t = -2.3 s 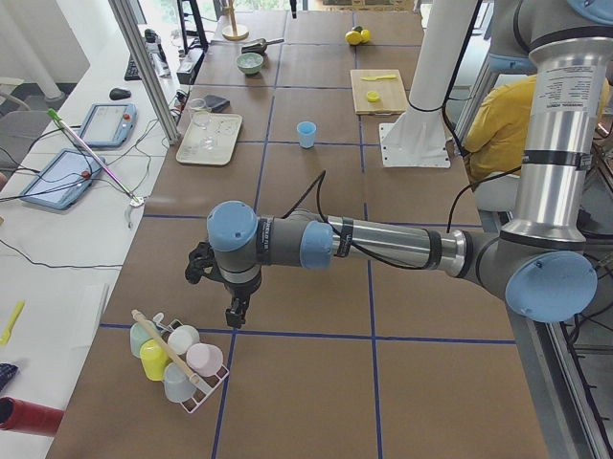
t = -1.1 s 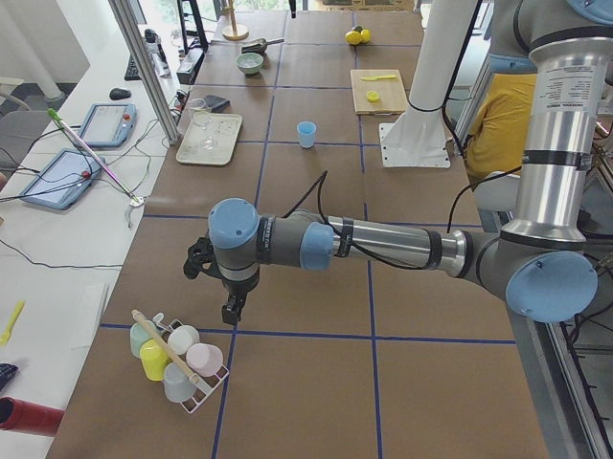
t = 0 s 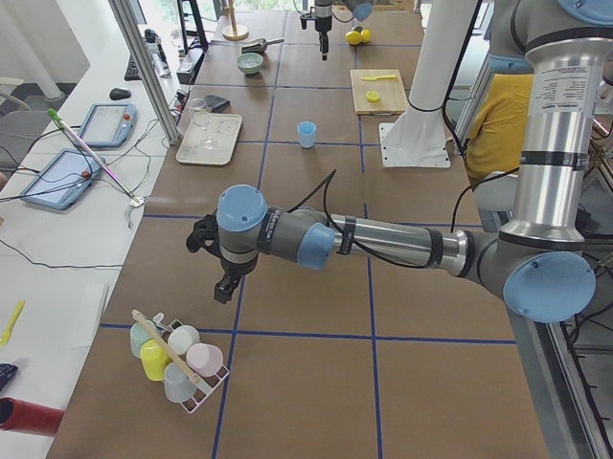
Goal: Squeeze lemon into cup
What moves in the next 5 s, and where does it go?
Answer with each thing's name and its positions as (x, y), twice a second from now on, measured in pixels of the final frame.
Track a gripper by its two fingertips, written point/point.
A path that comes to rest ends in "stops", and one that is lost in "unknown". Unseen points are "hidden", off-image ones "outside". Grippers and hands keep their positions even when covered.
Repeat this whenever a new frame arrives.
lemon slice: (373, 95) (373, 95) (373, 95) (373, 95) (373, 95) (373, 94) (373, 93) (355, 94) (337, 96) (319, 100) (314, 110)
robot's left gripper: (227, 297)/(247, 268) (230, 296)/(247, 266) (231, 295)/(247, 264) (231, 294)/(247, 264) (231, 293)/(247, 263) (233, 293)/(249, 263) (236, 292)/(253, 262) (238, 292)/(254, 262) stops
robot's right gripper: (328, 68)/(326, 59) (357, 91)/(356, 82) (371, 98)/(371, 88) (371, 102)/(371, 91) (371, 102)/(371, 92) (371, 102)/(371, 95) (370, 98)/(371, 92) (360, 95)/(361, 89) (337, 99)/(339, 94) (309, 107)/(313, 103) (297, 120)/(303, 115)

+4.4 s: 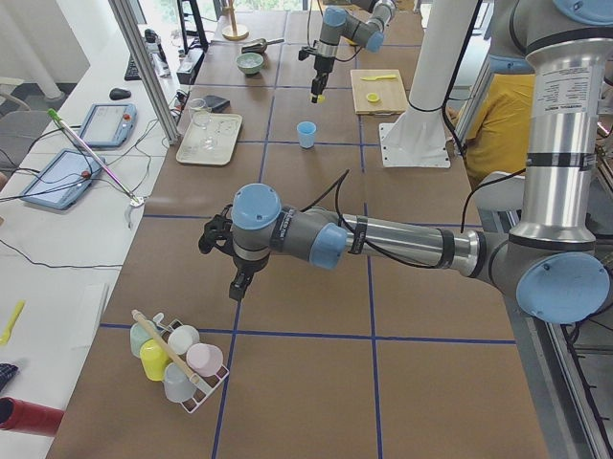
lemon slice: (320, 99) (315, 108) (309, 117) hidden hidden hidden hidden hidden hidden hidden hidden
robot's left gripper: (240, 294)/(256, 264) (241, 295)/(257, 265) (241, 294)/(257, 264) (242, 295)/(258, 265) (244, 295)/(259, 265) (244, 295)/(259, 265) (253, 270)/(260, 242) (265, 254)/(270, 229) (272, 253)/(276, 231) (274, 257)/(277, 239) (274, 256)/(277, 244)
robot's right gripper: (314, 105)/(318, 101) (298, 118)/(303, 114) (301, 125)/(306, 120) (304, 127)/(309, 122) (304, 128)/(310, 122) (303, 125)/(311, 117) (296, 96)/(302, 88) (295, 74)/(297, 65) stops

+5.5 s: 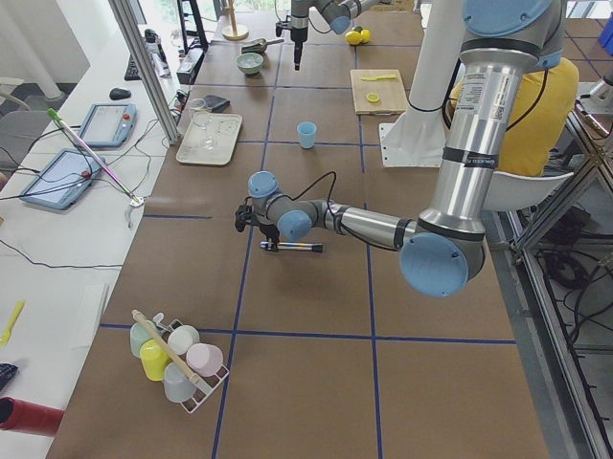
metal muddler with black tip: (291, 247) (286, 201) (280, 141) (281, 109) (283, 88) (289, 96) (294, 104) (295, 108) (296, 113) (294, 111) (289, 102)
robot's left gripper: (274, 250)/(276, 243) (264, 208)/(267, 202) (260, 136)/(264, 130) (267, 86)/(272, 82) (273, 78)/(277, 73) (280, 92)/(284, 87) (283, 97)/(287, 92) (283, 101)/(287, 96) (285, 107)/(289, 103) (286, 109)/(289, 105) (286, 94)/(291, 90)

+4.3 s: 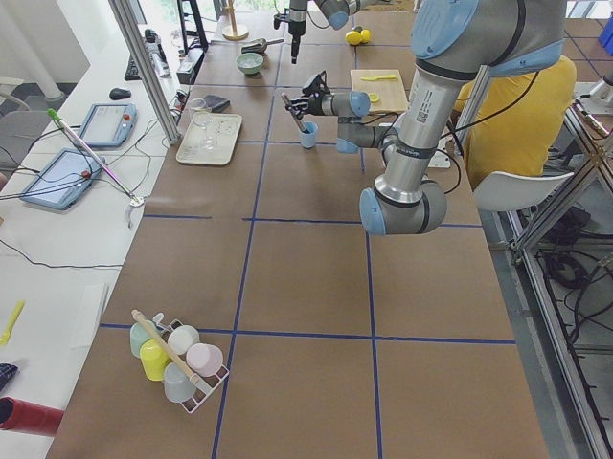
metal muddler with black tip: (297, 115) (292, 106) (286, 98) (281, 89) (283, 138) (285, 189) (289, 230) (297, 243) (300, 251) stops
robot's left gripper: (286, 109)/(289, 104) (286, 106)/(290, 102) (284, 79)/(289, 74) (271, 78)/(276, 74) (259, 107)/(265, 103) (256, 175)/(261, 170) (275, 235)/(276, 229) (283, 253)/(282, 247) stops

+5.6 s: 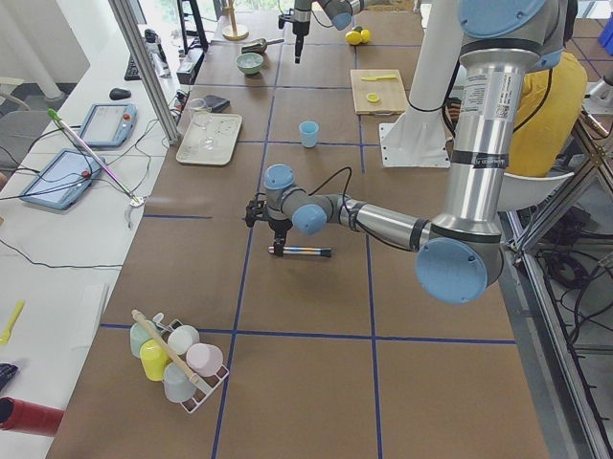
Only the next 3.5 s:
robot's left gripper: (275, 252)/(279, 231) (257, 261)/(264, 235) (248, 298)/(260, 269) (254, 310)/(266, 278) (262, 316)/(273, 284) (266, 314)/(276, 282) (269, 319)/(281, 287) (269, 320)/(281, 288)
robot's right gripper: (297, 64)/(298, 55) (293, 55)/(294, 46) (290, 36)/(290, 28) (291, 25)/(290, 18) stops

